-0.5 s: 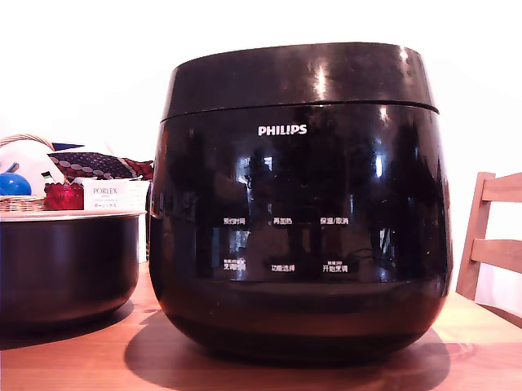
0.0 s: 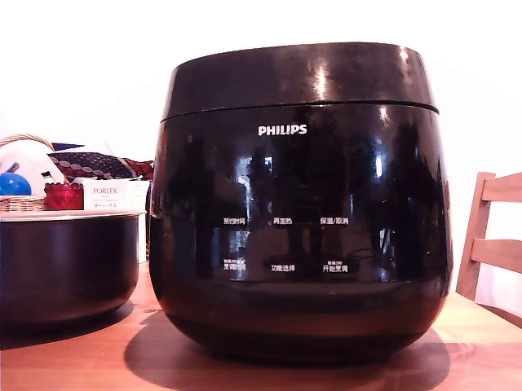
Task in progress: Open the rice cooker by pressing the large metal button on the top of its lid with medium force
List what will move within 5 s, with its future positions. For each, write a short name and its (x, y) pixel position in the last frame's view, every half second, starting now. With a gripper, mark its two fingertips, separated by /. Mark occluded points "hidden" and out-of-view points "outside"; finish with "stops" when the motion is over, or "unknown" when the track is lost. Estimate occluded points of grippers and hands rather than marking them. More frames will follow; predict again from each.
black robot gripper: outside outside outside outside outside outside outside (280, 23)/(283, 17) (297, 42)/(300, 38) (300, 50)/(303, 47) (301, 51)/(304, 48)

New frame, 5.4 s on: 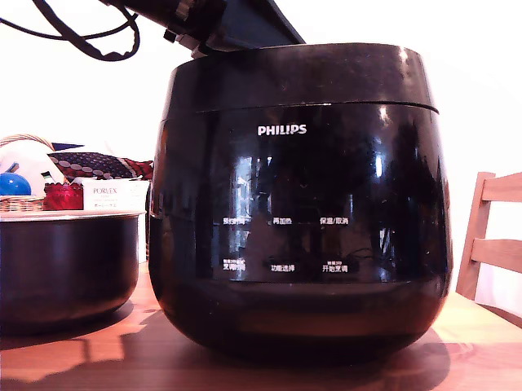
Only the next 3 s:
black rice cooker lid: (300, 78) (300, 78) (300, 78) (299, 65) (299, 49) (301, 46) (304, 49)
black robot gripper: (306, 52)/(309, 49) (304, 54)/(307, 51) (300, 52)/(303, 49) (275, 22)/(278, 21) outside outside outside

